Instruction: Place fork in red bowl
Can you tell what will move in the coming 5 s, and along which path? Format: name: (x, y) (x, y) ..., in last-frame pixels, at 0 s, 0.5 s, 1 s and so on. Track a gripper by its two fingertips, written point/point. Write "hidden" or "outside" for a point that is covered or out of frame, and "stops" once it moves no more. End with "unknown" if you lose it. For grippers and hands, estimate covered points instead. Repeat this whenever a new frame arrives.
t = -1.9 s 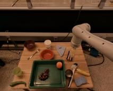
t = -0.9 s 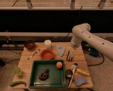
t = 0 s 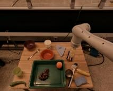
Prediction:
robot's right gripper: (71, 57)/(71, 46) (65, 56)/(64, 46) (52, 56)/(51, 46) (46, 57)/(44, 47) (46, 57)/(44, 47) (43, 53)/(41, 44) (39, 52)/(37, 43) (38, 53)/(37, 45) (40, 54)/(39, 46) (40, 54)/(39, 47) (40, 55)/(39, 48)

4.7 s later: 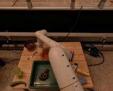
metal fork: (34, 55) (34, 55) (33, 55) (33, 54) (32, 54) (33, 53) (37, 52) (39, 51) (39, 49) (42, 48) (43, 49)
robot's right gripper: (40, 55)/(39, 47) (39, 55)/(39, 49) (39, 53)/(39, 51) (39, 51)/(39, 51) (37, 50)/(37, 49) (36, 48)/(35, 48) (40, 48)/(39, 47) (42, 47)/(41, 47) (41, 45)/(40, 44) (45, 44)/(45, 43) (48, 45)/(48, 44)

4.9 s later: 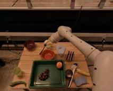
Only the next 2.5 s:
metal fork: (43, 49) (43, 51) (44, 53) (45, 55) (45, 56) (46, 56)
robot's right gripper: (47, 45)/(47, 44) (48, 46)/(48, 46) (49, 50)/(49, 49) (51, 54)/(50, 49) (52, 55)/(51, 48) (52, 55)/(51, 47)

